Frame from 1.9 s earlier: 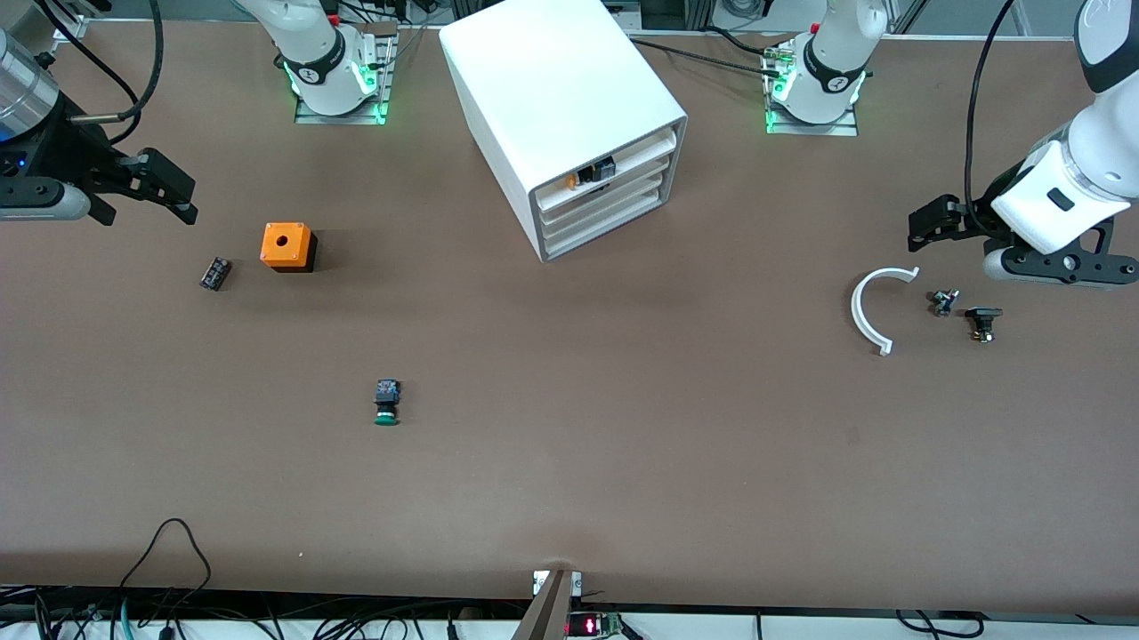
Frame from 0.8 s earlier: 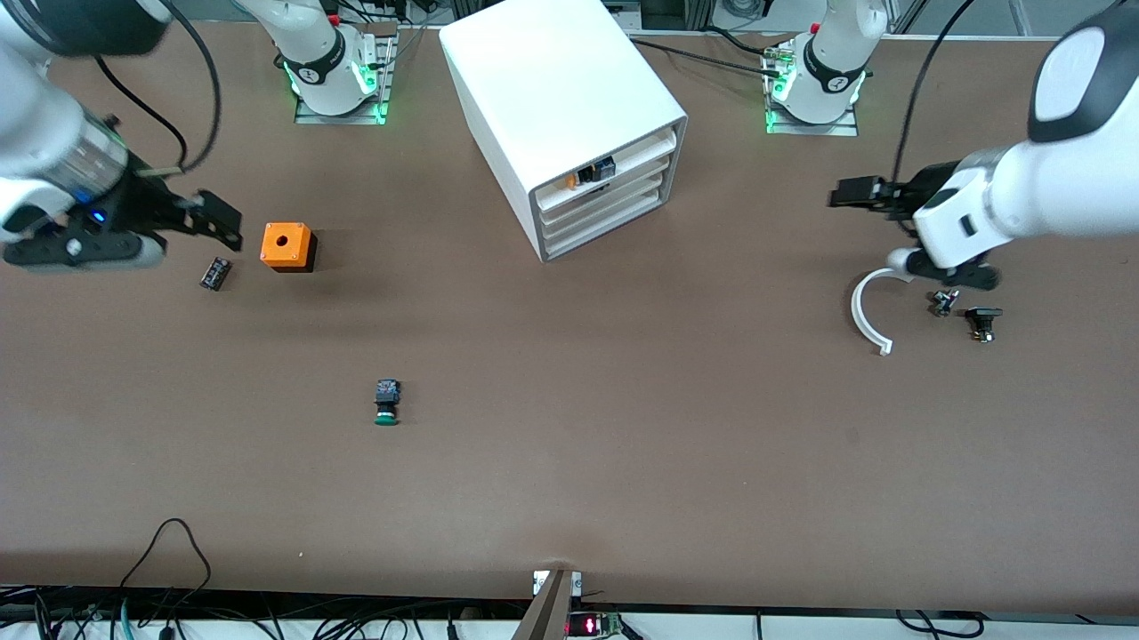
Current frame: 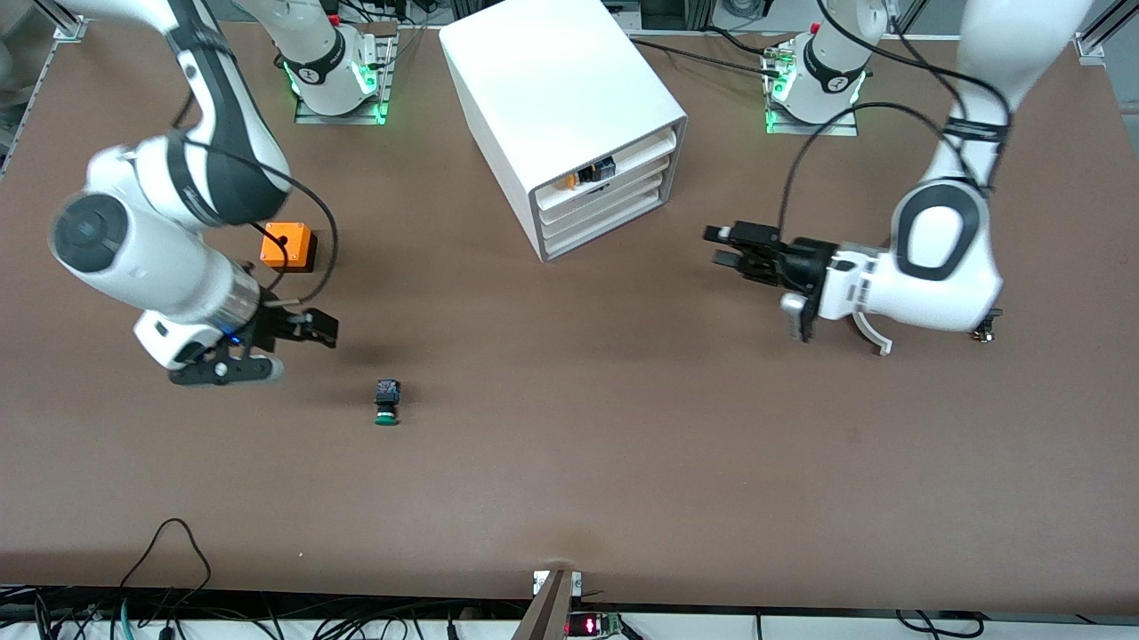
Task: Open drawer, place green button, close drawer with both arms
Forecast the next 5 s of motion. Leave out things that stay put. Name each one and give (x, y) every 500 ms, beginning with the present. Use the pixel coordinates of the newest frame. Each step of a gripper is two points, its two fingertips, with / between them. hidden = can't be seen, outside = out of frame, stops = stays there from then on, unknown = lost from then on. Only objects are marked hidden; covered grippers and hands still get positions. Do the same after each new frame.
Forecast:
green push button: (386, 402) (386, 402) (386, 402) (386, 402) (386, 402) (386, 403) (390, 405) (420, 390) (484, 348) (533, 317) (578, 289)
white drawer: (584, 172) (584, 172) (584, 172) (584, 172) (584, 174) (593, 190) (608, 217) (619, 236) stops
robot's left gripper: (703, 233)/(711, 255) (671, 217)/(676, 239) (641, 204)/(641, 223) (626, 189)/(626, 202) (622, 190)/(622, 194) (630, 211)/(630, 215) (653, 251)/(653, 254) (662, 266)/(663, 270) (675, 284)/(686, 292) (726, 298)/(762, 306) (796, 315)/(850, 316)
robot's right gripper: (275, 347)/(331, 344) (315, 376)/(365, 373) (351, 388)/(399, 384) (361, 396)/(406, 393) (369, 396)/(408, 394) (380, 397)/(399, 397) (377, 400)/(396, 402) (411, 384)/(432, 389) (479, 337)/(500, 346) (542, 291)/(562, 304) (592, 256)/(607, 272)

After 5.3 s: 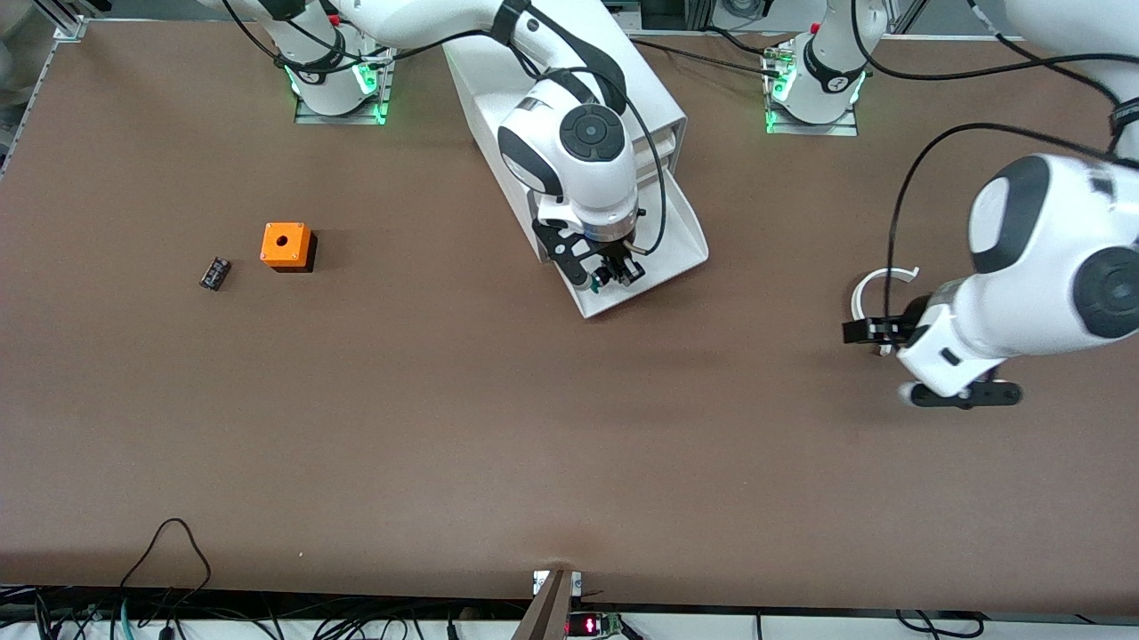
green push button: (607, 272) (618, 272) (625, 272) (628, 277) (630, 276) (630, 276) (630, 276) (630, 275) (622, 257) (614, 241) (606, 231)
white drawer: (623, 242) (623, 242) (623, 242) (623, 242) (623, 242) (623, 242) (623, 242) (623, 242) (614, 223) (606, 207) (599, 196)
robot's left gripper: (850, 336)/(911, 334) (900, 335)/(967, 331) (894, 335)/(961, 331) (890, 327)/(957, 323) (875, 281)/(940, 278) (793, 310)/(848, 301) (694, 317)/(739, 307) (649, 308)/(691, 293) (635, 280)/(679, 268) (621, 258)/(664, 245) (612, 246)/(654, 233)
robot's right gripper: (610, 261)/(622, 278) (627, 264)/(637, 280) (633, 261)/(642, 279) (627, 253)/(648, 292) (572, 287)/(604, 327) (477, 310)/(523, 344) (372, 323)/(430, 346) (234, 323)/(299, 336) (166, 289)/(235, 295) (128, 252)/(196, 259) (121, 244)/(189, 253)

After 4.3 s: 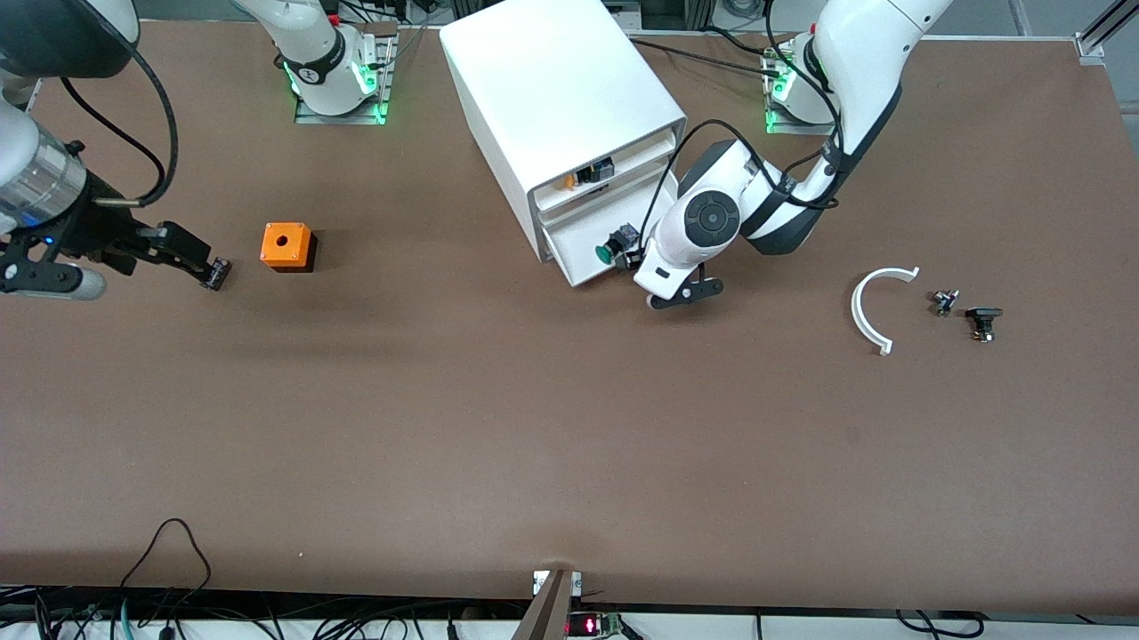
green push button: (618, 245) (609, 235) (601, 225) (592, 215) stops
white drawer: (609, 212) (601, 200) (594, 189) (587, 178) stops
robot's left gripper: (628, 265)/(672, 253) (615, 248)/(658, 237) (608, 242)/(650, 229) (594, 229)/(636, 216) (590, 227)/(631, 213) (634, 256)/(679, 239) (722, 291)/(778, 279) (812, 309)/(875, 310) (903, 285)/(968, 301) (951, 228)/(1028, 246) (947, 229)/(1022, 244)
robot's right gripper: (135, 268)/(204, 274) (120, 244)/(188, 253) (122, 244)/(190, 253) (122, 244)/(191, 250) (121, 241)/(191, 247) stops

